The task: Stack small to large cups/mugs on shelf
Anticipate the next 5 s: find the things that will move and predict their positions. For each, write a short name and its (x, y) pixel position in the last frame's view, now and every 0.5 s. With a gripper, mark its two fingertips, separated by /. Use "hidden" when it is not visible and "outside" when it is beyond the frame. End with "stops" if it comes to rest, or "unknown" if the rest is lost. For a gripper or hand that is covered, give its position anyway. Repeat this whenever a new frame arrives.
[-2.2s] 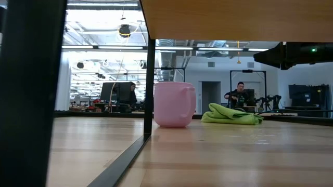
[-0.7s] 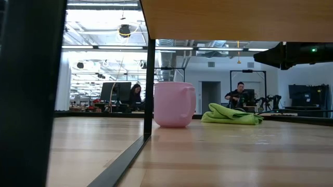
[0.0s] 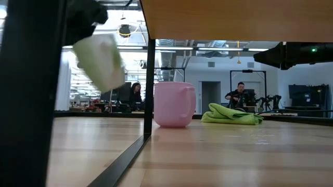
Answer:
green and white striped mug: (100, 62) (129, 29) (153, 40) (176, 51) (176, 68) (173, 69) (175, 73) (177, 81) (178, 88) (177, 97) (177, 101)
left gripper: (94, 54)/(97, 54) (124, 25)/(127, 26) (149, 36)/(151, 37) (173, 47)/(175, 49) (174, 64)/(175, 65) (171, 65)/(173, 66) (172, 69)/(174, 70) (174, 76)/(175, 77) (174, 83)/(176, 84) (173, 90)/(175, 91) (173, 94)/(174, 94)

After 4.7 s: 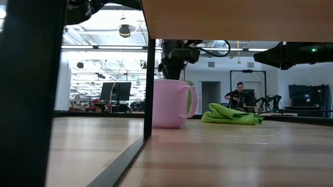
left gripper: (173, 93)/(175, 94) (173, 94)/(174, 95) (172, 96)/(173, 96) (171, 97)/(172, 97) (171, 97)/(169, 98) (174, 87)/(171, 89) outside outside outside outside outside

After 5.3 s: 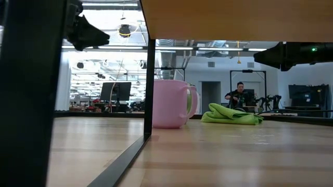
left gripper: (109, 36)/(109, 42) (100, 42)/(100, 47) (96, 46)/(96, 50) (96, 50)/(95, 54) (95, 56)/(94, 59) (94, 60)/(93, 63) (93, 63)/(92, 66) stops
right gripper: (253, 55)/(254, 60) (254, 50)/(255, 55) (250, 36)/(251, 43) (229, 27)/(231, 34) (203, 27)/(205, 33) (185, 34)/(187, 40) (176, 51)/(178, 52) (174, 64)/(176, 65) (172, 77)/(174, 78) (171, 92)/(174, 94) (168, 90)/(172, 94)

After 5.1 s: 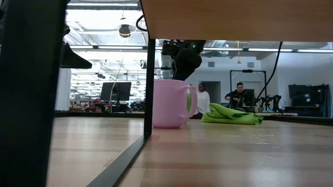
green and white striped mug: (176, 103) (176, 103) (177, 103) (177, 103) (184, 89) (200, 66) (233, 46) (248, 35) hidden hidden hidden
left gripper: (92, 64)/(91, 68) (91, 66)/(91, 69) (91, 66)/(91, 69) (91, 66)/(91, 69) (91, 66)/(91, 69) (91, 67)/(90, 70) (90, 69)/(89, 72) (90, 69)/(89, 73) (90, 69)/(89, 73) (90, 70)/(88, 74) (89, 71)/(87, 76)
right gripper: (168, 90)/(172, 94) (169, 94)/(172, 97) (171, 98)/(173, 99) (172, 98)/(173, 99) (180, 83)/(181, 84) (197, 59)/(199, 61) (230, 40)/(231, 41) (244, 29)/(246, 31) outside outside outside

